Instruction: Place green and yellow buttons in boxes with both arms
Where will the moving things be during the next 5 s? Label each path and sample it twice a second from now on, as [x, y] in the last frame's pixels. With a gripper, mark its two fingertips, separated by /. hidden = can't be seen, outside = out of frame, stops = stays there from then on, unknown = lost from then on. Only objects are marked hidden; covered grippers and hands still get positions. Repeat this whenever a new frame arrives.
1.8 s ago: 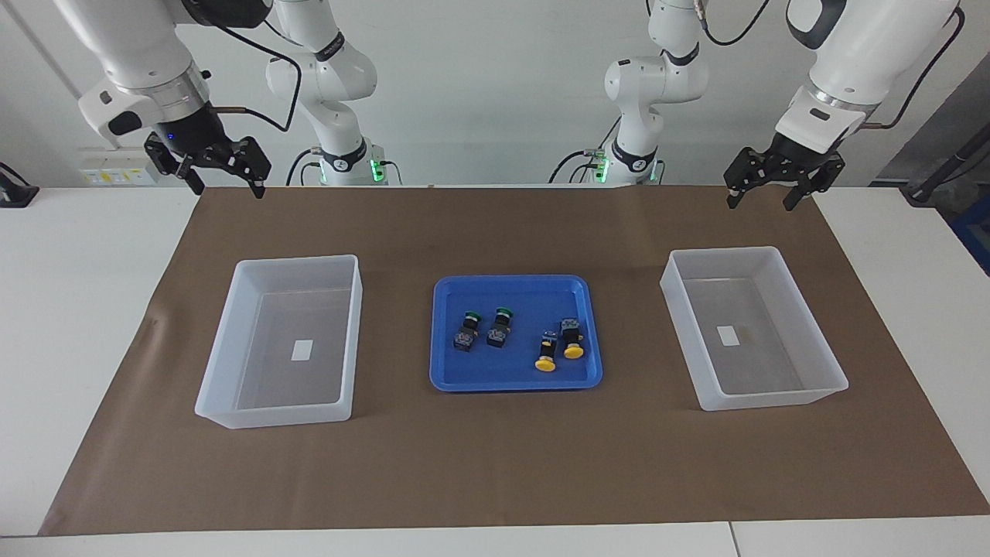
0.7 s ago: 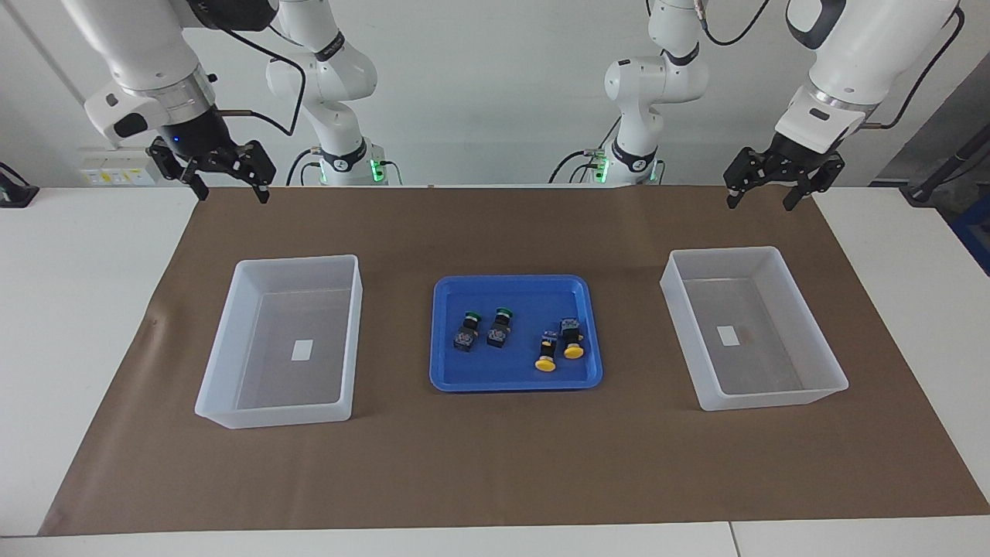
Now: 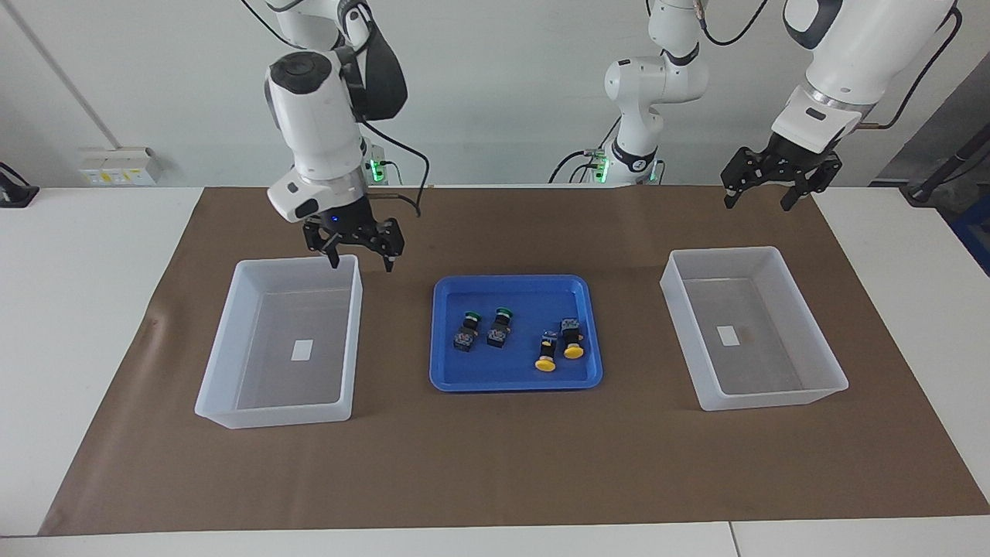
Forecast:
green push button: [467, 331] [467, 331] [467, 331] [467, 331] [467, 331] [447, 331] [343, 331] [267, 352] [275, 366] stops
yellow push button: [571, 339] [571, 339] [571, 339] [571, 339] [571, 339] [571, 339] [571, 339] [569, 337] [601, 336] [661, 341] [736, 346]
robot's left gripper: [733, 205]/[785, 207] [727, 208]/[781, 210] [668, 242]/[721, 250] [615, 291]/[662, 298] [585, 313]/[630, 319] [554, 327]/[593, 332] [557, 332]/[576, 334] [558, 333]/[575, 334] [580, 328]/[597, 329] [656, 332]/[674, 331] [739, 336]/[758, 335]
robot's right gripper: [333, 264]/[383, 267] [410, 313]/[453, 321] [440, 314]/[479, 327] [447, 329]/[480, 341] [451, 333]/[478, 344] [443, 339]/[460, 345] [332, 336]/[354, 339] [257, 357]/[280, 355] [263, 374]/[287, 371] [256, 358]/[307, 353] [371, 326]/[420, 327]

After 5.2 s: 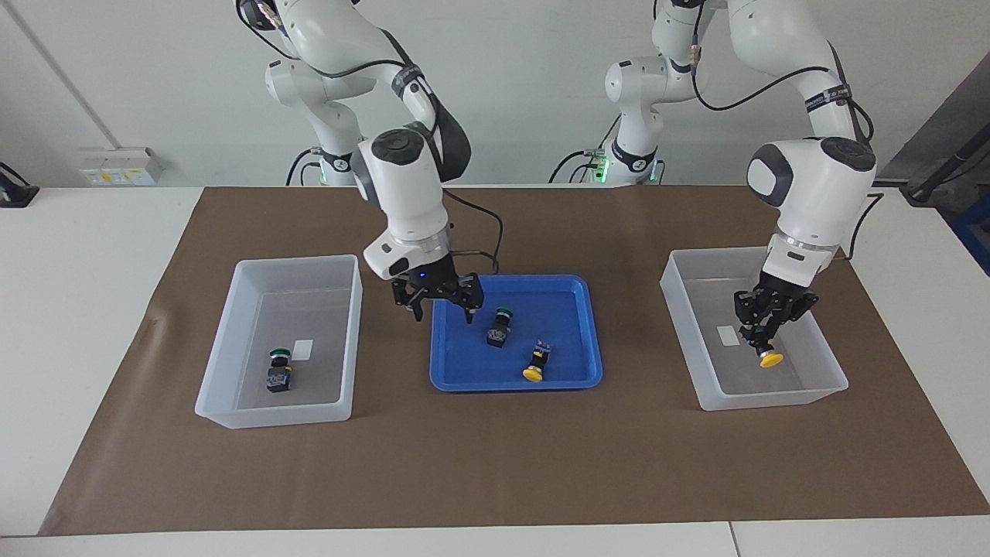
green push button: [500, 326] [500, 326] [498, 327] [472, 326] [359, 305] [315, 301] [292, 325] [302, 336] stops
yellow push button: [764, 348] [752, 360] [747, 367] [736, 374] stops
yellow push button: [537, 362] [537, 362] [537, 362] [537, 362] [537, 362] [537, 362] [537, 362] [538, 359] [554, 360] [618, 356] [726, 350]
robot's left gripper: [751, 339]/[770, 337] [737, 358]/[755, 357] [726, 368]/[762, 368] [734, 345]/[783, 347] [637, 334]/[686, 339] [553, 338]/[599, 348] [523, 351]/[565, 361] [524, 357]/[555, 365] [541, 360]/[556, 364] [674, 345]/[691, 345] [751, 344]/[767, 343]
robot's right gripper: [426, 320]/[472, 322] [478, 324]/[519, 328] [483, 333]/[507, 336] [463, 329]/[484, 332] [354, 310]/[379, 311] [264, 306]/[290, 304] [284, 332]/[306, 329] [278, 335]/[319, 331] [238, 318]/[290, 316] [201, 263]/[258, 268] [162, 207]/[221, 217]

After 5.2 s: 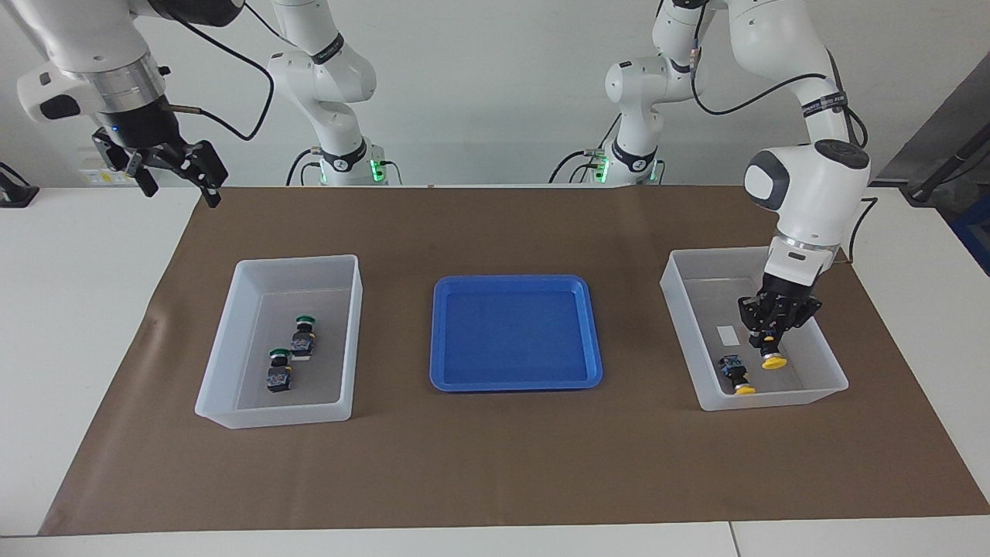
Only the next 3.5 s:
yellow push button: [770, 348] [776, 365] [771, 372] stops
robot's left gripper: [759, 347]/[775, 346] [766, 365]/[782, 364] [759, 374]/[787, 372] [759, 364]/[807, 363] [726, 317]/[776, 321] [724, 267]/[777, 271] [751, 245]/[809, 249] [743, 226]/[799, 229]
robot's right gripper: [153, 192]/[212, 203] [175, 195]/[234, 203] [177, 185]/[235, 193] stops

